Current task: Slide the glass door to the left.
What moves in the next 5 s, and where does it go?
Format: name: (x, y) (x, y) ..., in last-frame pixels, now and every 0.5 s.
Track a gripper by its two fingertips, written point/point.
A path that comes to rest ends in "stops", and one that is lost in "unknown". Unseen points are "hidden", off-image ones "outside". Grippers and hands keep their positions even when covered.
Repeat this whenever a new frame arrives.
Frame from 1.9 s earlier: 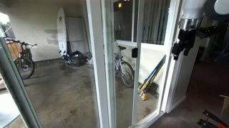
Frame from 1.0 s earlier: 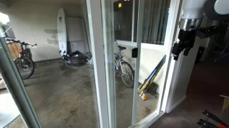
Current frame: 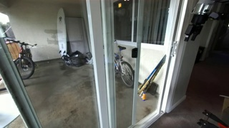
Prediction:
gripper: (192, 41)/(186, 41) (195, 32)/(189, 32) (188, 37)/(181, 38) (188, 36)/(181, 38) (188, 39)/(182, 41) (191, 39)/(185, 41) (189, 37)/(183, 38) (188, 37)/(182, 38) (188, 37)/(182, 39) (187, 38)/(181, 40) (183, 39)/(178, 41)

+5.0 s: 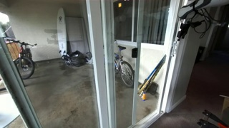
gripper: (183, 39)/(178, 41) (181, 40)/(177, 42) (180, 40)/(176, 43) (179, 41)/(175, 43) (177, 41)/(174, 43) (177, 40)/(174, 42) (177, 41)/(174, 42) (177, 41)/(174, 42) (177, 43)/(173, 45) (175, 47)/(171, 49) (176, 49)/(172, 51)

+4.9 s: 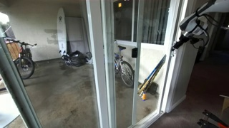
white-framed sliding glass door: (132, 60) (132, 60) (132, 60) (132, 60) (132, 60) (132, 60) (132, 60) (132, 60) (131, 60) (127, 60) (120, 60)
gripper: (176, 49)/(172, 51) (182, 49)/(178, 50) (183, 42)/(179, 43) (180, 40)/(176, 41) (179, 42)/(175, 43) (176, 42)/(173, 44) (176, 43)/(173, 45) (175, 43)/(172, 46) (175, 43)/(171, 47) (172, 43)/(169, 48) (169, 44)/(165, 48)

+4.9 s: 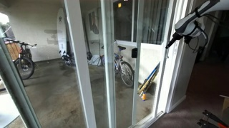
white-framed sliding glass door: (121, 60) (113, 60) (106, 60) (102, 60) (102, 60) (102, 60) (101, 60) (98, 60) (95, 60) (93, 60) (92, 60)
gripper: (169, 44)/(166, 48) (166, 45)/(162, 48) (163, 46)/(159, 49) (162, 46)/(158, 49) (162, 46)/(158, 49) (161, 46)/(157, 50) (161, 46)/(157, 49) (160, 46)/(154, 49) (158, 46)/(153, 49) stops

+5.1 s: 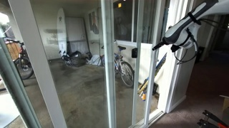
white-framed sliding glass door: (92, 60) (88, 60) (83, 60) (79, 61) (77, 61) (75, 61) (72, 62) (72, 62) (72, 62) (72, 62) (70, 62)
gripper: (158, 46)/(153, 50) (157, 46)/(152, 50) (155, 46)/(150, 50) (153, 47)/(148, 51) (153, 47)/(148, 51) (151, 47)/(146, 52) (150, 47)/(145, 52) stops

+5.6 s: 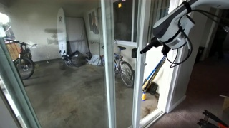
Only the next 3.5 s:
white-framed sliding glass door: (67, 63) (61, 64) (56, 64) (53, 65) (50, 65) stops
gripper: (145, 48)/(140, 53) (139, 49)/(134, 54) (133, 51)/(128, 55) (128, 52)/(122, 56) (128, 52)/(121, 57) (128, 52)/(121, 57) (128, 51)/(120, 54) (132, 56)/(123, 56)

